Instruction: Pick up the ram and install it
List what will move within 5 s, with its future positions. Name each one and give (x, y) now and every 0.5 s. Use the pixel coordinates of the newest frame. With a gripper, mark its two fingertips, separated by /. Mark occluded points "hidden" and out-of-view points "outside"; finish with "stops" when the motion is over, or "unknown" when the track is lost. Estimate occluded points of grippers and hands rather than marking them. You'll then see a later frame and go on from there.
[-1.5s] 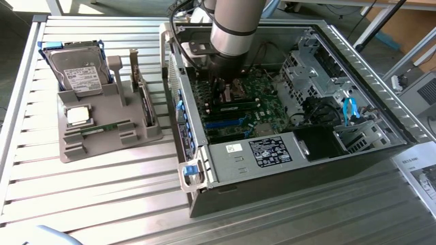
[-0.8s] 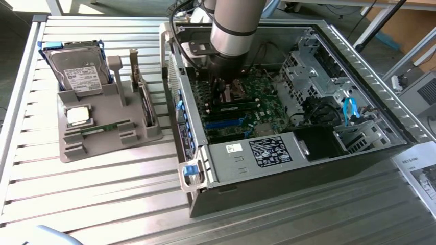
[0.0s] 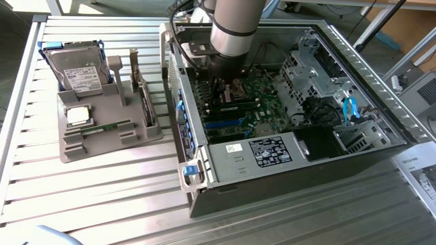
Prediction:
gripper: (214, 107)/(214, 107) (214, 107)/(214, 107) (214, 107)/(214, 107) (214, 107)/(214, 107) (214, 108)/(214, 108) (214, 108)/(214, 108) (214, 108)/(214, 108) (214, 107)/(214, 107) (215, 105)/(215, 105) (216, 102)/(216, 102) (217, 98)/(217, 99)

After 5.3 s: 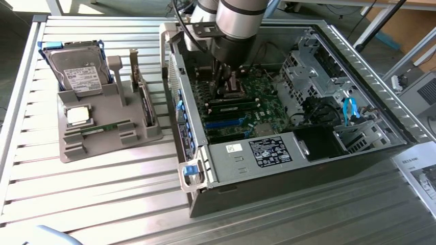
gripper: (218, 97)/(218, 97) (218, 97)/(218, 97) (220, 97)/(220, 97) (225, 96)/(225, 96) (232, 95)/(232, 95) (237, 95)/(237, 95) (241, 94)/(241, 94) (243, 94)/(243, 94) (243, 93)/(243, 94) (245, 90)/(245, 90) (247, 86)/(247, 86)

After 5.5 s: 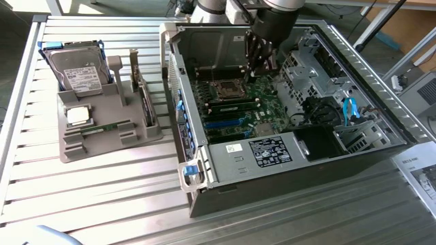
gripper: (249, 81)/(249, 81) (252, 76)/(252, 76) (255, 71)/(255, 71) stops

